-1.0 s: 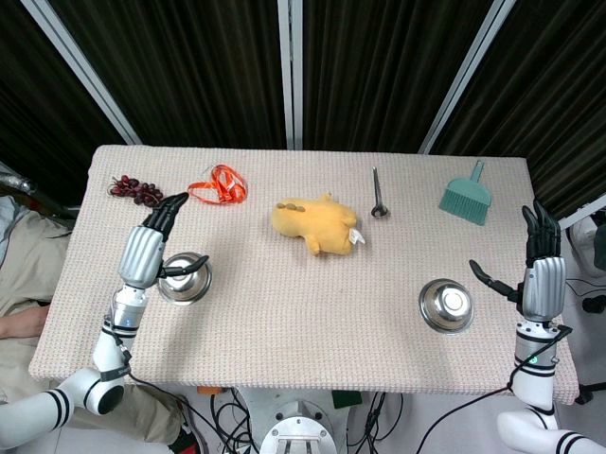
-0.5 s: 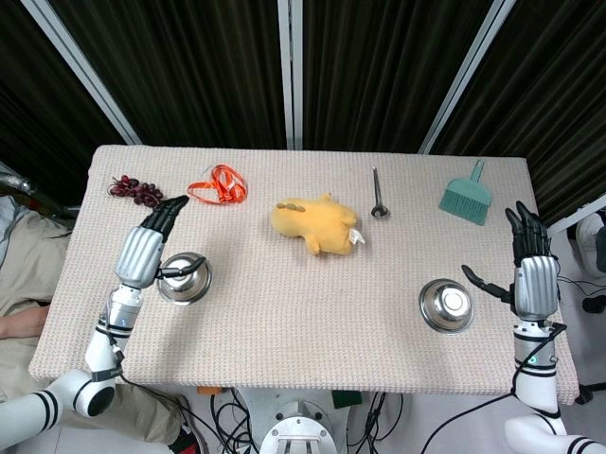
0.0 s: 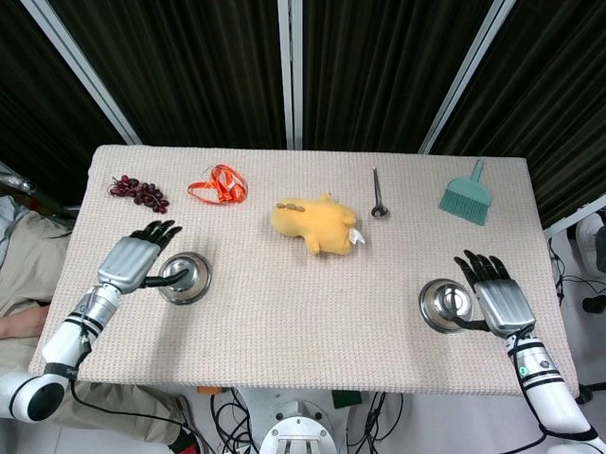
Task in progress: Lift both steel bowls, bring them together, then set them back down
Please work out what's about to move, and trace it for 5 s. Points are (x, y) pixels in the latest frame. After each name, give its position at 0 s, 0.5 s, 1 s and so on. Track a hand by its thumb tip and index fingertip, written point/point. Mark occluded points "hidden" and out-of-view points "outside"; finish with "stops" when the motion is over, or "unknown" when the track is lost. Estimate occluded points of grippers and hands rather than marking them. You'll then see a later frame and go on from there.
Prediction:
steel bowl: (185, 278) (185, 278) (184, 278) (185, 273) (189, 263) (212, 242) (254, 222) (275, 215) (271, 211) (274, 214) (235, 254)
steel bowl: (446, 305) (446, 305) (446, 305) (446, 302) (445, 294) (414, 260) (347, 227) (304, 215) (316, 214) (309, 216) (390, 242)
left robot hand: (187, 270)/(182, 227) (200, 288)/(196, 243) (186, 300)/(203, 250) (183, 298)/(204, 249) (187, 289)/(206, 239) (216, 271)/(223, 214) (260, 254)/(260, 189) (282, 245)/(284, 181) (276, 241)/(275, 177) (278, 244)/(279, 180) (237, 285)/(248, 228)
right robot hand: (453, 318)/(454, 257) (442, 337)/(443, 283) (440, 331)/(438, 279) (439, 326)/(437, 278) (440, 317)/(438, 270) (406, 286)/(415, 236) (339, 256)/(353, 202) (299, 245)/(311, 190) (311, 242)/(323, 187) (306, 245)/(316, 189) (381, 269)/(389, 218)

